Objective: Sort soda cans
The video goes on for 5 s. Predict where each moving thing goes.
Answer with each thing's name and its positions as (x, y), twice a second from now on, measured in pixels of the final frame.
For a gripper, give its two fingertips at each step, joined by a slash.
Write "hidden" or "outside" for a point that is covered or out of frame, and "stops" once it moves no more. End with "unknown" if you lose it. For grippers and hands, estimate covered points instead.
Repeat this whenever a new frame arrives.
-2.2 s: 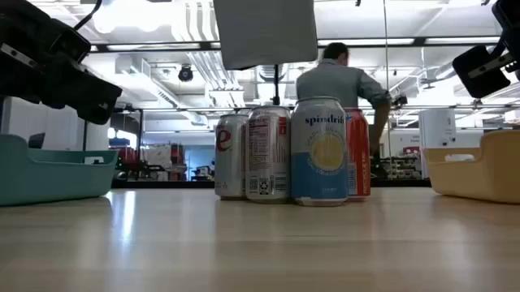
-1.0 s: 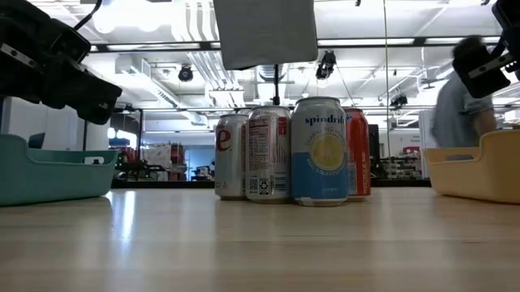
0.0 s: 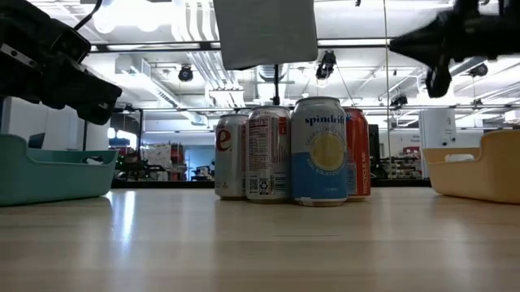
yellow plastic bin: (479, 167) (479, 167) (479, 167) (479, 167) (479, 167) (437, 161) (394, 155) (351, 149) (354, 162) (351, 168) (350, 170)
robot's right gripper: (385, 50)/(385, 52) (422, 51)/(419, 61) outside/(516, 74) outside outside outside (400, 125)/(400, 125) (363, 159)/(363, 159) (360, 167)/(360, 167) (353, 157)/(351, 156) (330, 130)/(327, 128)

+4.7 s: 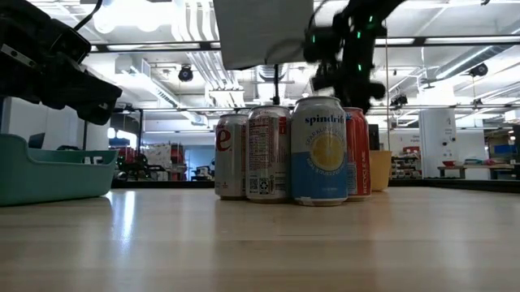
robot's left gripper: (118, 95)/(118, 95) (118, 95)/(118, 95) (118, 95)/(118, 95) (118, 95)/(118, 95) (118, 95)/(118, 95) (118, 95)/(118, 95) (118, 95)/(118, 95) (118, 95)/(118, 95) (118, 95)/(118, 95) (134, 87)/(134, 87) (134, 71)/(134, 71)
robot's right gripper: (346, 139)/(342, 138) (335, 139)/(335, 144) (342, 168)/(343, 166) (342, 169)/(342, 169) (335, 166)/(335, 166) (321, 160)/(321, 160) (321, 161)/(320, 161) (306, 131)/(307, 132) (261, 61)/(273, 71) (257, 54)/(271, 66) (253, 49)/(267, 63)

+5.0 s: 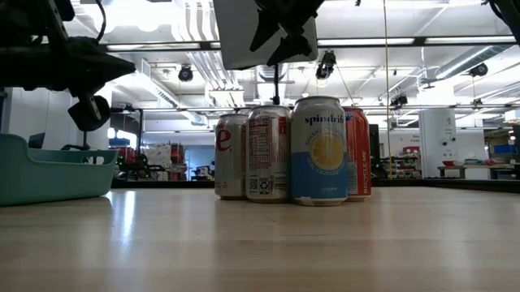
teal plastic bin: (52, 173) (52, 173) (52, 173) (52, 173) (52, 173) (55, 167) (102, 166) (160, 166) (218, 166) (222, 171) (222, 171)
robot's left gripper: (134, 71)/(134, 71) (108, 60)/(108, 60) outside outside outside outside (166, 117)/(166, 117) (212, 155)/(212, 155) (232, 153)/(233, 153) (227, 106)/(235, 101) (148, 128)/(157, 129)
robot's right gripper: (253, 49)/(267, 63) (246, 27)/(258, 51) outside/(252, 28) (261, 24)/(272, 48) (260, 29)/(274, 50) (266, 24)/(278, 38) outside outside/(319, 9) (321, 3)/(329, 19) (324, 1)/(331, 19) outside/(339, 11)

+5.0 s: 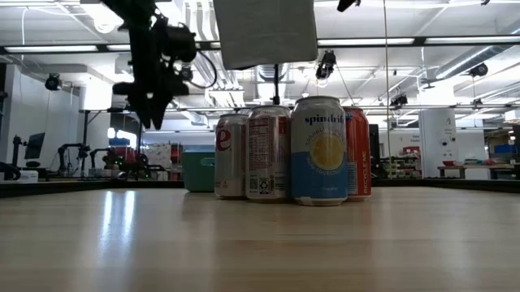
dark gray-green plastic bin: hidden hidden hidden hidden hidden hidden hidden hidden hidden (6, 115) (68, 118)
robot's left gripper: (148, 128)/(157, 129) (165, 162)/(170, 162) (195, 166)/(203, 165) (214, 161)/(222, 159) (191, 135)/(198, 133) (121, 74)/(120, 67) outside outside outside outside (82, 132)/(82, 132)
robot's right gripper: outside/(339, 11) outside/(345, 10) outside/(345, 14) outside/(345, 14) (339, 9)/(347, 19) (347, 37)/(350, 39) (323, 24)/(327, 32) (305, 28)/(321, 46) (275, 20)/(297, 45) outside outside

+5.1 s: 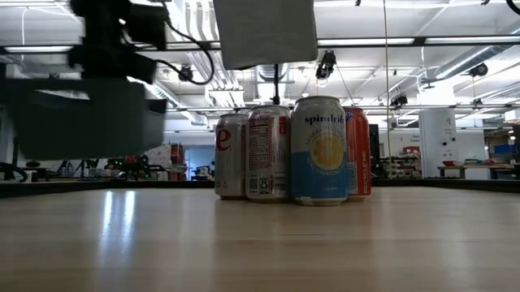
dark gray-green plastic bin: (83, 118) (124, 140) (165, 161) (175, 172) (179, 171) (176, 171) (172, 172) stops
robot's left gripper: (105, 129)/(105, 129) (169, 130)/(169, 130) (172, 152)/(172, 152) (177, 171)/(177, 171) (183, 173)/(182, 173) (182, 171)/(180, 173) (175, 170)/(174, 172) (175, 168)/(174, 170) (178, 138)/(180, 138) (203, 84)/(206, 76) (206, 35)/(207, 25)
robot's right gripper: outside outside outside outside outside outside outside outside outside (370, 34)/(372, 40) (396, 81)/(371, 93)

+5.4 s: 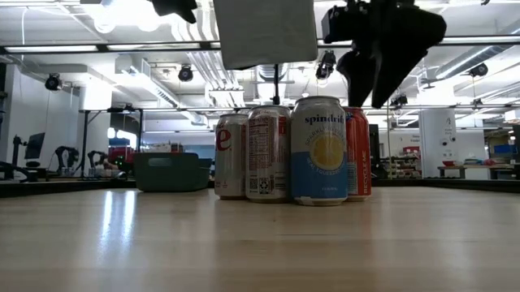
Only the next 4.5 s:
red soda can: (349, 154) (349, 154) (353, 134) (357, 110) (349, 114) (337, 132) hidden hidden hidden hidden
robot's left gripper: (194, 23)/(195, 11) (199, 19)/(200, 6) (200, 22)/(203, 11) (203, 22)/(205, 12) (216, 14)/(218, 5) (211, 35)/(214, 26) (199, 54)/(200, 46) (191, 52)/(193, 43) (181, 31)/(183, 20) (179, 27)/(181, 17)
robot's right gripper: (373, 106)/(351, 112) (356, 134)/(337, 138) (343, 151)/(329, 153) (351, 112)/(343, 121) (328, 78)/(337, 85) (324, 132)/(341, 133) (314, 155)/(332, 152) (311, 159)/(330, 157) (311, 149)/(332, 147) (288, 91)/(304, 95)

